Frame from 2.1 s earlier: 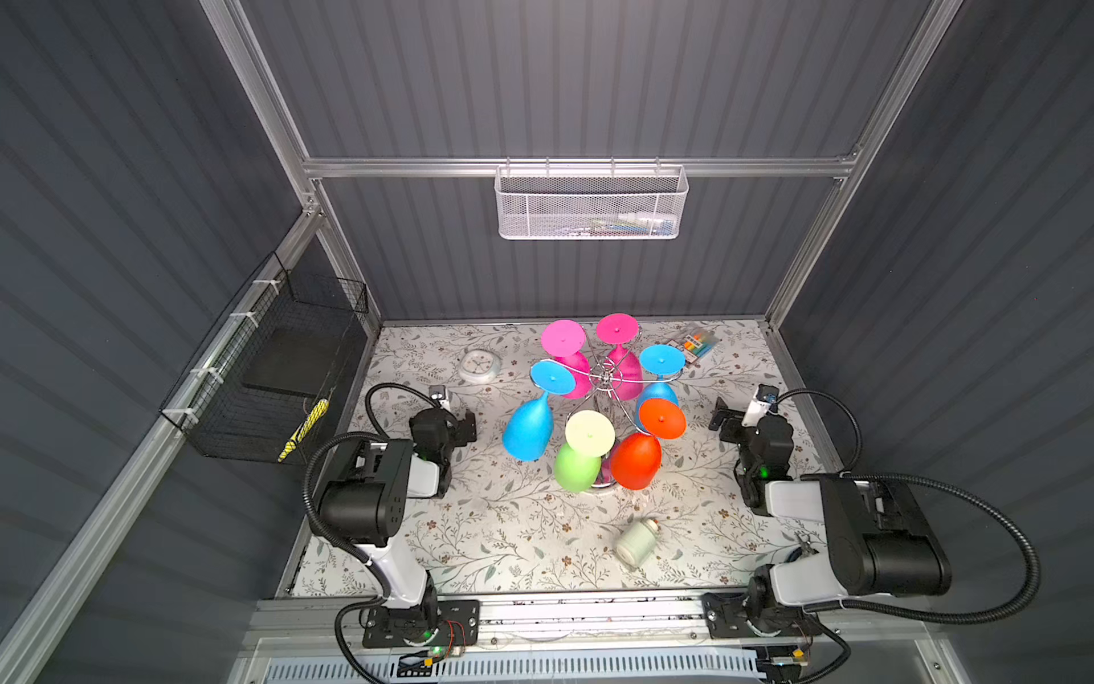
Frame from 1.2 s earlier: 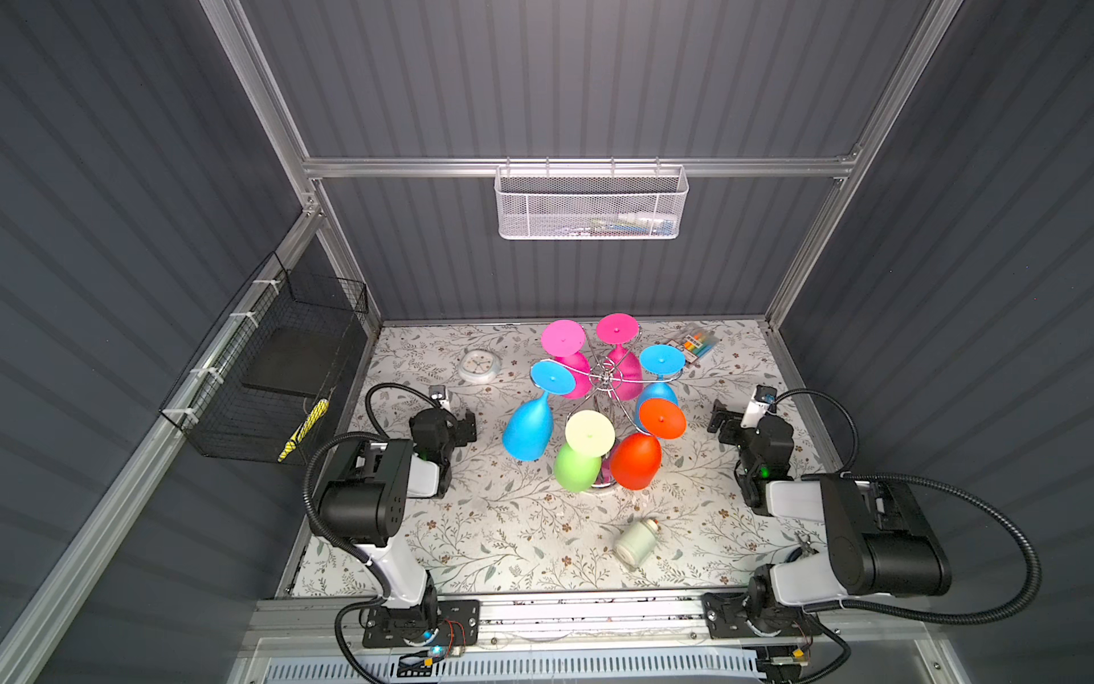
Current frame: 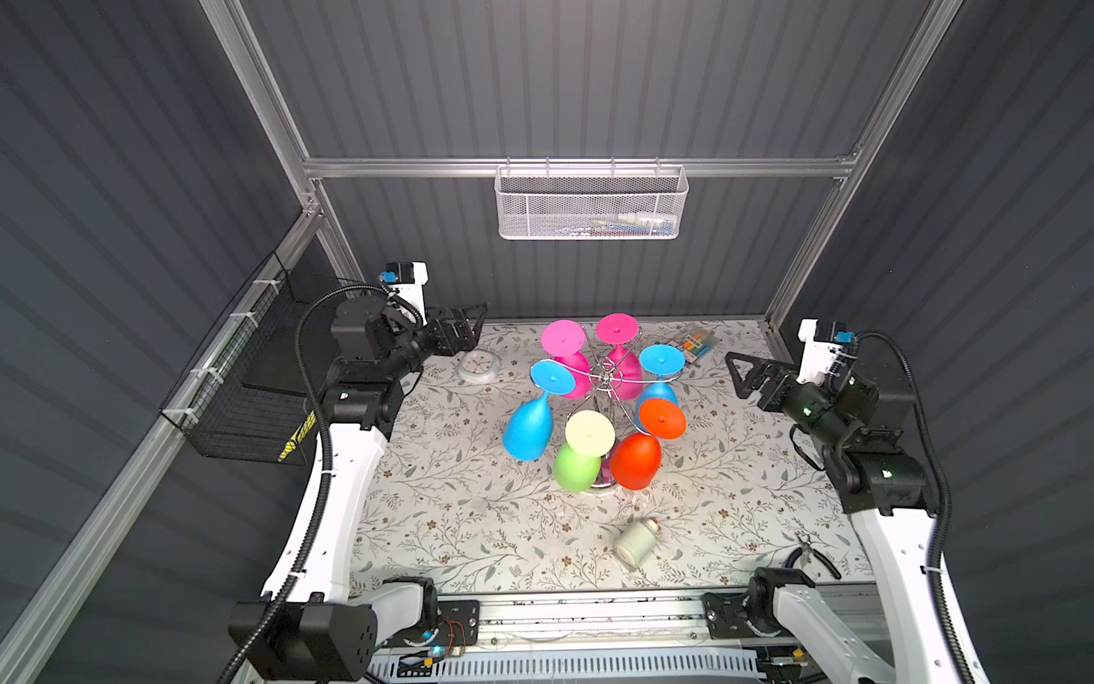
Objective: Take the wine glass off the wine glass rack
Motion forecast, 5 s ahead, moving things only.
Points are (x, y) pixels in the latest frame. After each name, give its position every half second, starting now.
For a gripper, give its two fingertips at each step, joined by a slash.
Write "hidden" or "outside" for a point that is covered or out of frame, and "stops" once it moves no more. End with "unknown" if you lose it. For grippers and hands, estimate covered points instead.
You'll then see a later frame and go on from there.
robot's left gripper: (446, 307)/(485, 306) (503, 325)/(527, 321) (533, 333)/(549, 328) (520, 346)/(539, 340) (500, 381)/(517, 365) (538, 388)/(549, 373) (541, 390)/(551, 378) (539, 380)/(546, 369) (538, 380)/(543, 372) (539, 380)/(543, 375) (541, 382)/(542, 381)
robot's right gripper: (730, 355)/(768, 362) (720, 364)/(745, 372) (716, 369)/(740, 380) (715, 371)/(738, 383) (710, 377)/(734, 388) (710, 379)/(734, 390) stops

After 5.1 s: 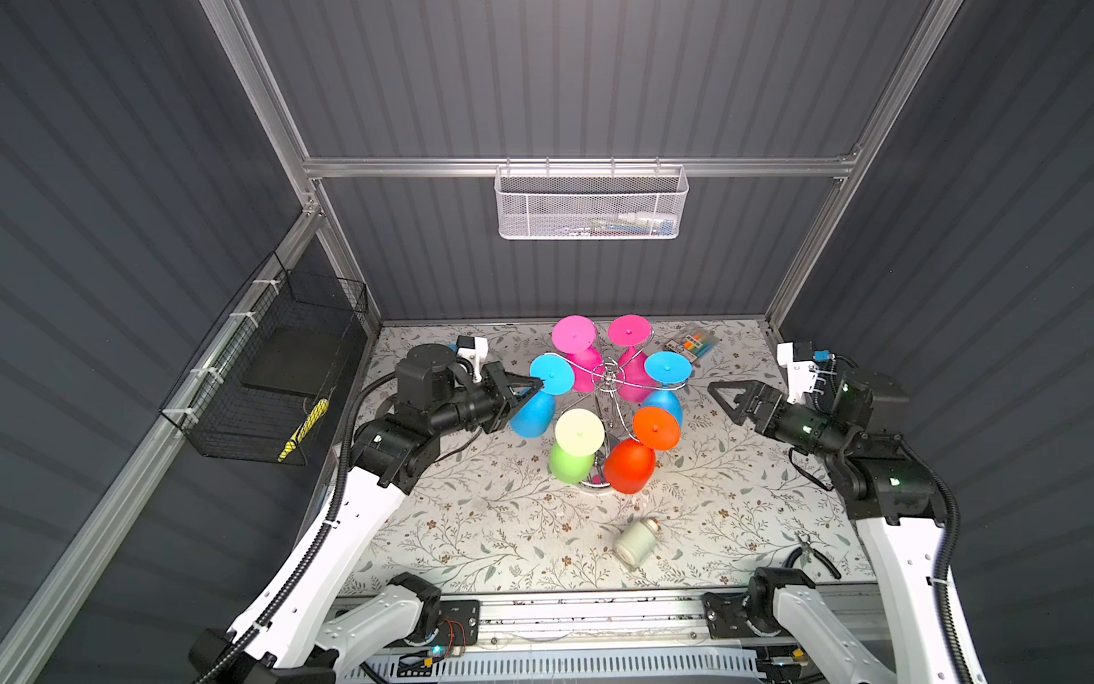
blue plastic wine glass: (540, 398) (540, 393) (539, 384) (541, 380) (544, 377) (551, 387) (556, 398) (547, 412) (477, 385) (511, 246) (609, 232)
robot's left gripper: (540, 384)/(541, 383) (538, 378)/(539, 377) (535, 370)/(535, 369) (538, 365)/(539, 364) (542, 361)/(543, 360) (551, 369)/(552, 368) (555, 378)/(555, 377) (547, 392)/(548, 391) (480, 383)/(481, 382) (526, 265)/(527, 265) (607, 281)/(608, 282)
robot's right gripper: (711, 387)/(735, 398) (711, 387)/(736, 399) (711, 387)/(736, 399) (712, 389)/(736, 400) (711, 389)/(736, 401) (711, 389)/(736, 402) (709, 387)/(733, 400) (709, 387)/(732, 400) (714, 378)/(737, 390) (732, 349)/(753, 356) (740, 299)/(750, 301)

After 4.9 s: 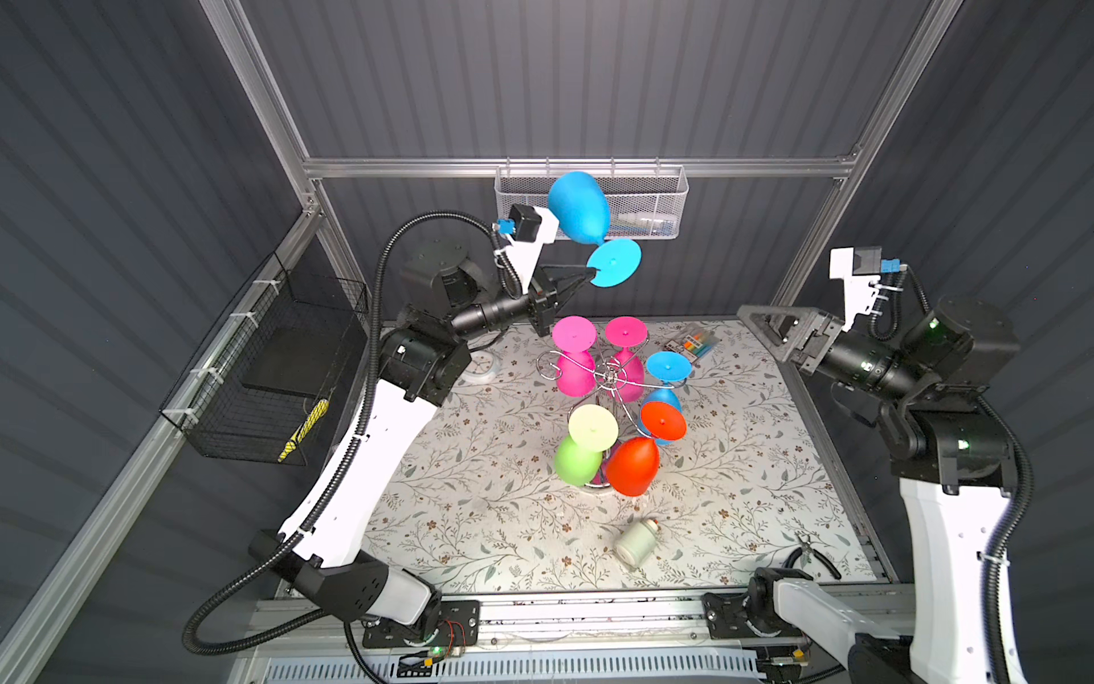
blue plastic wine glass: (590, 226) (684, 256) (713, 275) (725, 285) (725, 289) (720, 292) (725, 265) (708, 260) (709, 287) (704, 319) (698, 346)
robot's left gripper: (592, 270)/(593, 271) (666, 327)/(666, 328) (695, 349)/(695, 351) (697, 355)/(697, 356) (699, 353)/(699, 355) (695, 354)/(695, 360) (633, 305)/(653, 335) (597, 313)/(628, 333) (603, 309)/(633, 321) (612, 300)/(641, 313) (632, 315)/(658, 327)
robot's right gripper: (740, 310)/(751, 312) (738, 298)/(741, 301) (726, 327)/(732, 329) (720, 330)/(727, 333) (713, 332)/(719, 334) (704, 332)/(706, 333) (706, 306)/(708, 307) (691, 297)/(694, 295) (700, 320)/(704, 317) (706, 357)/(711, 353) (715, 363)/(719, 359)

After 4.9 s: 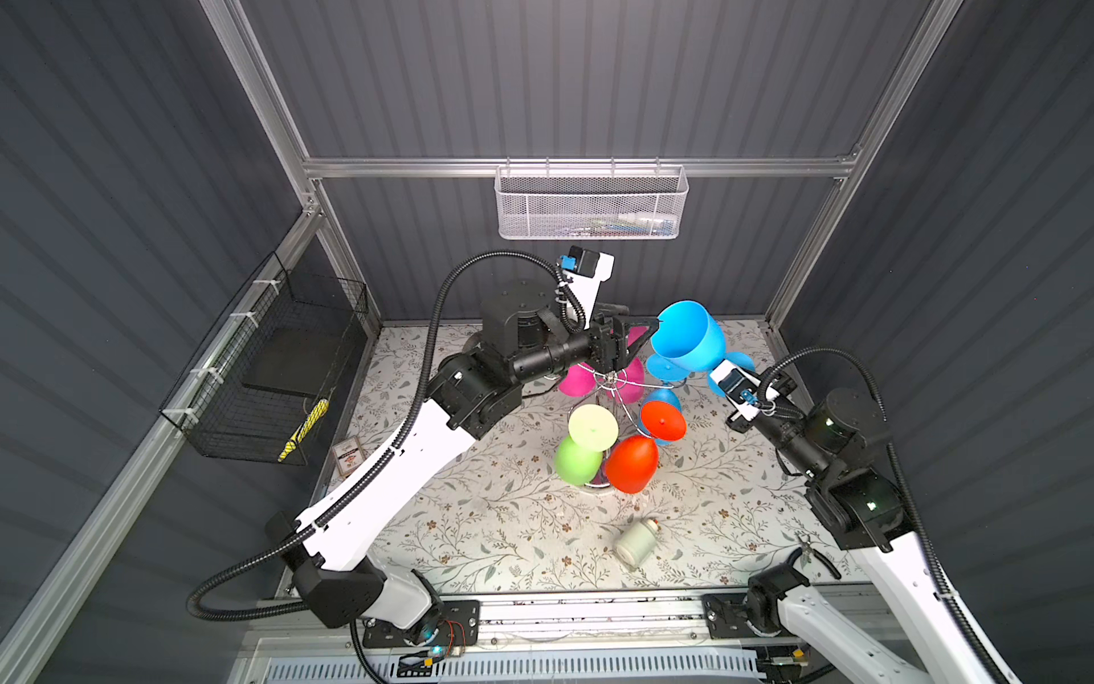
blue plastic wine glass: (699, 344) (696, 356) (691, 359) (661, 320) (606, 311) (532, 322) (497, 357) (497, 383) (501, 395) stops
robot's left gripper: (628, 311)/(656, 323) (642, 332)/(662, 340) (656, 342)/(659, 344) (633, 328)/(634, 328) (565, 284)/(567, 284) (487, 304)/(489, 304) (469, 346)/(471, 347) (479, 371)/(481, 371) (481, 382)/(483, 382) stops
robot's right gripper: (713, 362)/(718, 358) (715, 368)/(720, 363) (714, 371)/(718, 366) (706, 383)/(757, 340) (720, 376)/(784, 337) (726, 376)/(792, 339) (727, 379)/(793, 342) (733, 389)/(800, 353) (734, 396)/(800, 360) stops

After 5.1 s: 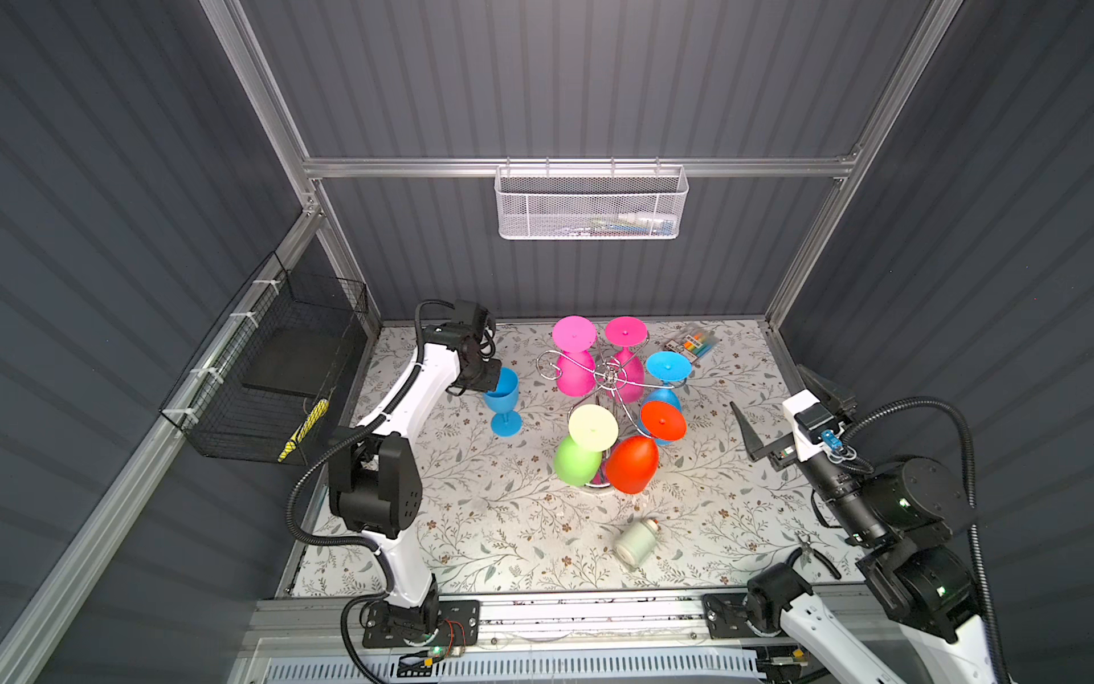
robot's left gripper: (481, 383)/(487, 384) (475, 371)/(497, 374) (456, 342)/(484, 342) (461, 345)/(489, 343) (493, 375)/(510, 372) (539, 414)/(550, 411) (560, 434)/(570, 429) (573, 440)/(582, 436) stops
robot's right gripper: (732, 401)/(796, 365) (733, 401)/(796, 366) (734, 400)/(798, 366) (733, 400)/(797, 366) (728, 399)/(789, 366) (709, 395)/(763, 365) (718, 400)/(775, 371) (716, 401)/(772, 372) (717, 404)/(773, 375) stops

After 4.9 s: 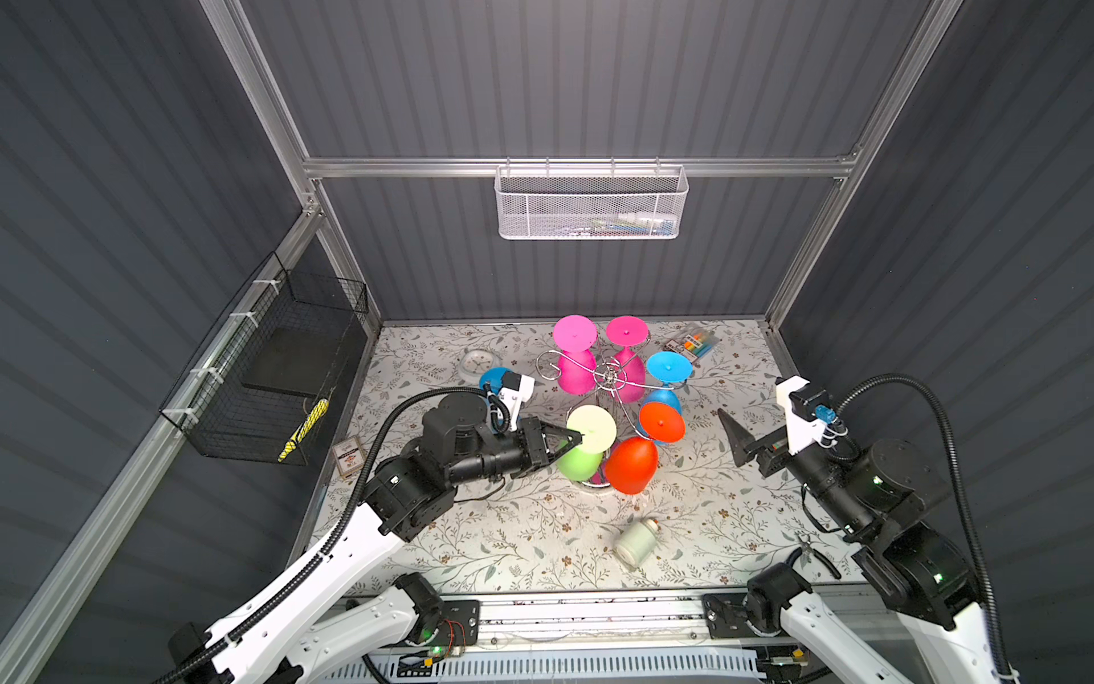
green plastic wine glass: (585, 445) (572, 439) (567, 431) (566, 421) (572, 411) (586, 409) (594, 416) (600, 426) (600, 438) (570, 457) (508, 386)
robot's left gripper: (578, 439)/(580, 437) (576, 435)/(577, 435) (571, 429)/(572, 428) (568, 419)/(569, 418) (575, 407)/(576, 406) (593, 403)/(594, 402) (600, 407)/(601, 407) (605, 417)/(606, 417) (606, 428)/(607, 427) (576, 459)/(578, 459) (512, 410)/(514, 410)
robot's right gripper: (720, 409)/(775, 380) (720, 410)/(775, 380) (723, 411)/(779, 380) (723, 411)/(779, 381) (723, 411)/(779, 381) (724, 411)/(780, 381) (724, 411)/(780, 381) (728, 414)/(785, 383) (731, 416)/(788, 386) (731, 423)/(786, 393) (740, 418)/(796, 388)

